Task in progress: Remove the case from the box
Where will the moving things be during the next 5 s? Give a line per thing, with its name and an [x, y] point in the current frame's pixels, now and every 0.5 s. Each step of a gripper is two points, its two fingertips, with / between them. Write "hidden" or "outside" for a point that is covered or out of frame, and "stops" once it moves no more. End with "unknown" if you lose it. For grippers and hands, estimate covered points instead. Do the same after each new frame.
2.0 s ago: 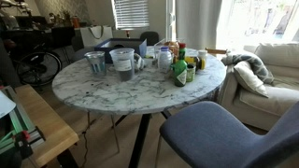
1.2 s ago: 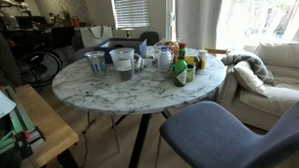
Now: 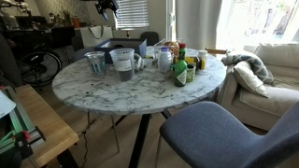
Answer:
black zippered case with clip: [119, 49] [119, 49] [119, 49] [119, 49] [119, 49] [119, 49] [122, 44] [128, 29] [133, 18] [146, 11] [169, 5]
gripper: [117, 18]/[108, 20] [118, 25]/[107, 28] [125, 30]/[115, 35] [127, 36]/[117, 42] [126, 47]/[117, 51] [127, 46]/[122, 48] [128, 49]/[127, 49] [136, 27]/[135, 28] [147, 9]/[146, 10] [150, 7]/[150, 7] outside

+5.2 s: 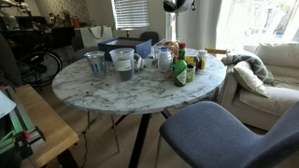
black zippered case with clip: [178, 3] [181, 1] [185, 7] [169, 15] [153, 23] [114, 45] [70, 67] [73, 64] [97, 63] [120, 69] [131, 74]
gripper: outside outside outside [187, 0]/[184, 2] [185, 2]/[183, 4] [158, 39]/[154, 40] [88, 81]/[86, 80] [90, 74]/[88, 74] [113, 68]/[112, 68] [134, 72]/[133, 72] [139, 77]/[138, 77]

